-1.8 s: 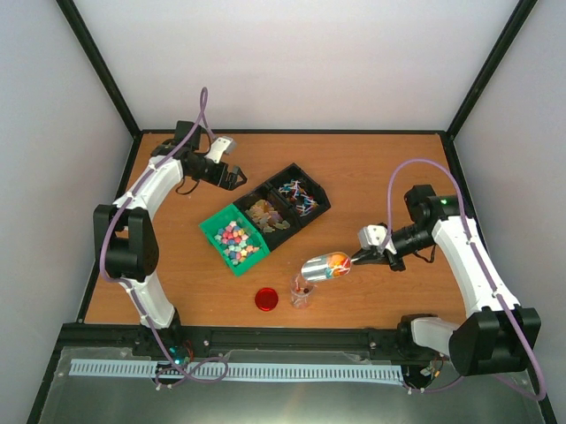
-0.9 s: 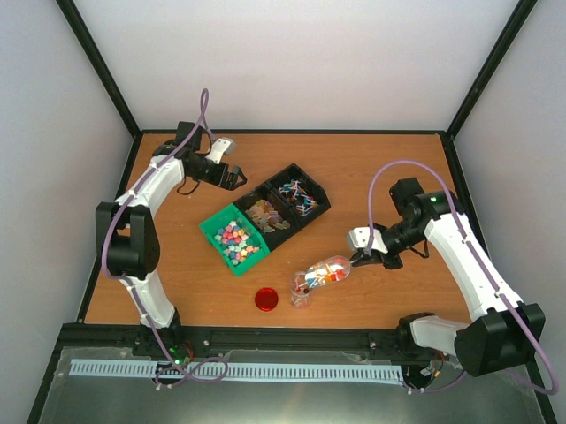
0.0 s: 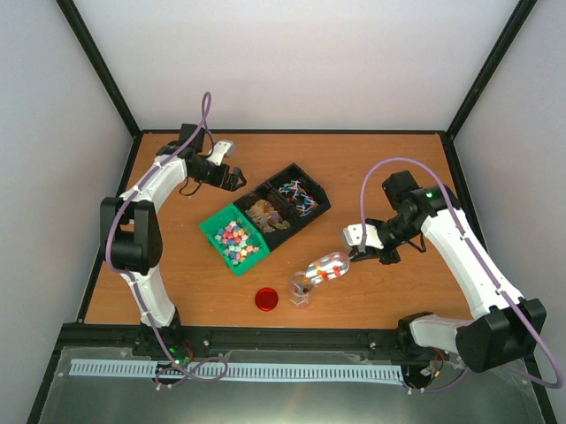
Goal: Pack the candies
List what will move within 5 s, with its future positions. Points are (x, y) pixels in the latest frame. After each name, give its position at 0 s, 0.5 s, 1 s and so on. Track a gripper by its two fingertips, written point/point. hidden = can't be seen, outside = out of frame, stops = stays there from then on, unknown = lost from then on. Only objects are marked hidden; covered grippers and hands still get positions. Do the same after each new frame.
metal scoop: (333, 266) (331, 263) (330, 262) (329, 259) (329, 245) (328, 230) (327, 217) (316, 203) (314, 207) (320, 216) (320, 222)
joined green and black candy bins: (266, 218) (266, 218) (266, 218) (266, 218) (277, 209) (289, 198) (299, 190) (302, 187) (302, 188) (311, 194) (312, 194)
robot's left gripper: (221, 176)/(245, 183) (221, 178)/(245, 184) (223, 183)/(244, 190) (224, 193)/(238, 207) (230, 218)/(233, 228) (262, 227)/(265, 234) (296, 198)/(301, 205) (245, 170)/(258, 176) (262, 196)/(268, 199) (269, 215)/(273, 218) (270, 215)/(275, 219)
robot's right gripper: (352, 260)/(352, 257) (351, 257)/(350, 254) (350, 256)/(349, 253) (348, 252)/(347, 250) (338, 234)/(338, 232) (341, 226)/(341, 223) (343, 218)/(344, 216) (328, 204)/(329, 202) (325, 208)/(326, 206) (329, 214)/(330, 212) (326, 219)/(327, 217)

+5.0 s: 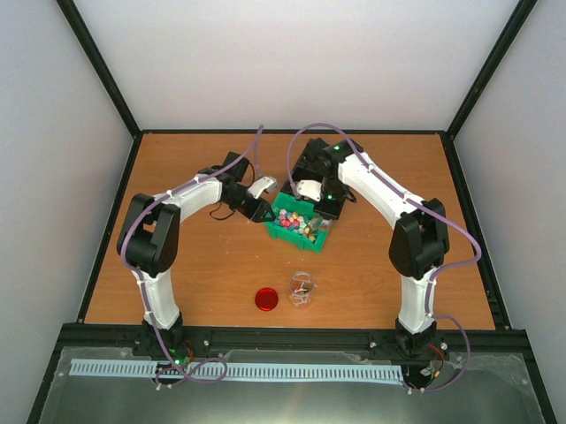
metal scoop: (320, 223) (317, 220) (307, 216) (300, 218) (300, 225) (302, 219) (303, 214) (303, 223) (311, 247) (320, 264) (327, 271)
robot's left gripper: (270, 216)/(275, 219) (270, 215)/(274, 218) (270, 213)/(274, 217) (270, 213)/(273, 216) (261, 209)/(266, 212) (258, 206)/(265, 211) (243, 193)/(261, 205) (227, 167)/(252, 182) (229, 166)/(254, 179) (236, 173)/(258, 185) (237, 175)/(258, 187)
robot's right gripper: (327, 219)/(328, 217) (325, 221)/(326, 219) (317, 219)/(318, 218) (307, 223)/(308, 221) (309, 229)/(310, 227) (313, 223)/(314, 222) (317, 219)/(318, 218) (322, 226)/(322, 224) (332, 245)/(333, 242) (341, 263)/(341, 261) (349, 270)/(348, 268)

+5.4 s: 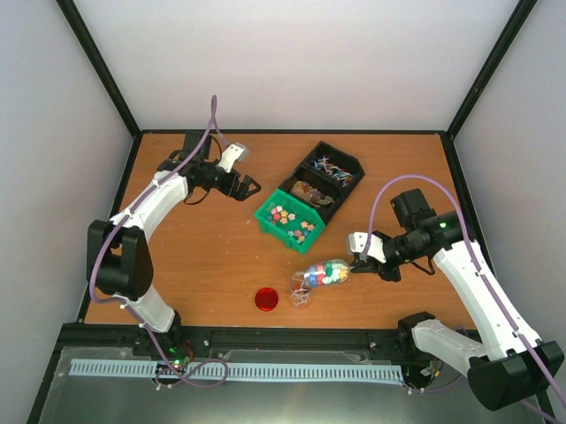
metal scoop: (333, 271) (333, 272) (332, 272) (331, 271) (328, 268) (329, 268) (319, 238) (311, 219) (306, 220) (297, 214) (292, 214)
robot's left gripper: (238, 176)/(259, 188) (238, 177)/(260, 189) (238, 177)/(260, 188) (239, 179)/(260, 190) (240, 182)/(261, 192) (240, 182)/(261, 192) (239, 183)/(260, 193) (247, 194)/(265, 201) (257, 197)/(273, 204) (264, 199)/(275, 207) (266, 204)/(275, 211)
robot's right gripper: (353, 270)/(353, 267) (352, 270)/(351, 267) (352, 270)/(351, 267) (351, 267)/(351, 265) (348, 264)/(348, 261) (347, 264)/(347, 262) (340, 241)/(340, 238) (321, 215)/(322, 213) (318, 220)/(319, 219) (306, 217)/(307, 216) (298, 217)/(299, 216)

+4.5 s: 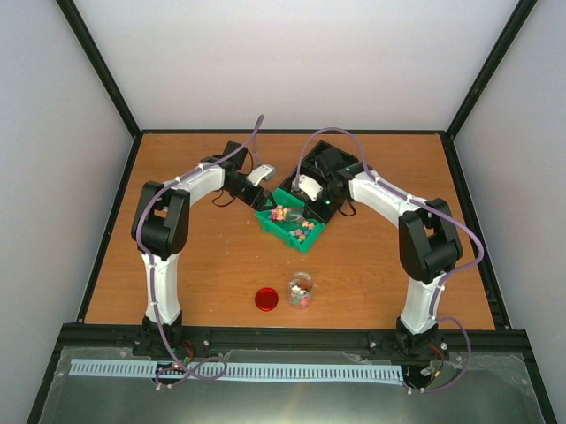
metal scoop: (296, 214) (292, 215) (290, 217) (287, 217) (290, 217) (292, 211) (297, 215) (309, 251) (322, 265) (327, 269) (333, 272)
robot's left gripper: (264, 199)/(275, 207) (266, 204)/(275, 211) (264, 206)/(271, 210) (261, 207)/(267, 209) (257, 201)/(264, 203) (253, 195)/(261, 198) (249, 187)/(260, 193) (246, 196)/(258, 204) stops
robot's right gripper: (306, 217)/(307, 216) (298, 217)/(299, 216) (299, 223)/(300, 222) (297, 223)/(298, 222) (302, 224)/(303, 223) (307, 218)/(308, 216) (317, 218)/(317, 216) (332, 252)/(331, 249) (344, 265)/(344, 263) (352, 269)/(352, 266) (354, 269)/(354, 267)

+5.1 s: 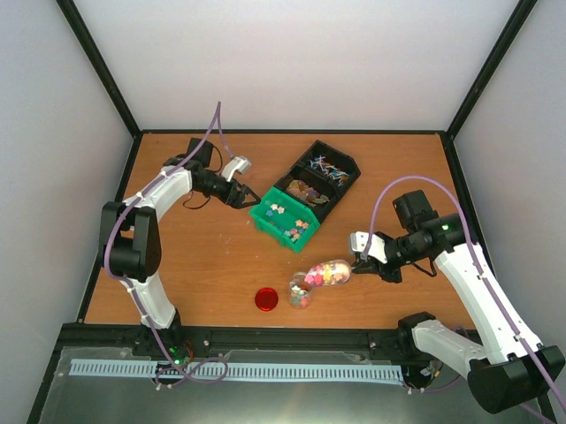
metal scoop: (333, 272) (332, 274) (332, 276) (329, 262) (330, 204) (373, 190) (380, 194) (382, 198) stops
robot's left gripper: (247, 193)/(259, 201) (247, 194)/(259, 202) (247, 197)/(259, 204) (247, 198)/(259, 206) (242, 188)/(257, 197) (226, 182)/(244, 190) (219, 187)/(238, 194) (221, 187)/(239, 194) (218, 183)/(239, 193) (211, 167)/(231, 186) (226, 206)/(237, 228)
robot's right gripper: (355, 270)/(354, 268) (352, 272)/(351, 270) (350, 273)/(350, 271) (347, 263)/(347, 260) (347, 209)/(348, 207) (384, 198)/(386, 198) (387, 203)/(389, 203) (386, 210)/(390, 209) (379, 209)/(396, 204) (381, 195)/(408, 177) (378, 178)/(402, 158)

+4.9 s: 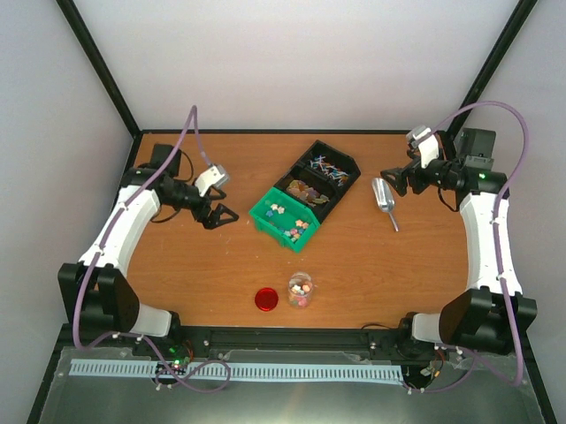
red jar lid: (266, 299) (266, 299) (266, 299) (266, 299) (267, 293) (257, 277) (273, 252) (285, 239) (285, 243) (285, 239) (285, 231)
robot's left gripper: (225, 196)/(237, 218) (238, 242)/(245, 267) (250, 260)/(251, 281) (263, 275)/(264, 291) (267, 279)/(267, 286) (252, 273)/(252, 274) (273, 244)/(273, 245) (286, 235)/(286, 235) (287, 239)/(287, 239) (288, 237)/(288, 238) (278, 227)/(279, 229)
robot's right gripper: (382, 174)/(407, 154) (347, 212)/(361, 187) (352, 220)/(371, 191) (351, 213)/(373, 186) (353, 217)/(374, 190) (348, 228)/(360, 197) (325, 242)/(323, 217) (308, 253)/(300, 232) (294, 244)/(289, 231) (291, 240)/(289, 232) (291, 232)/(290, 226)

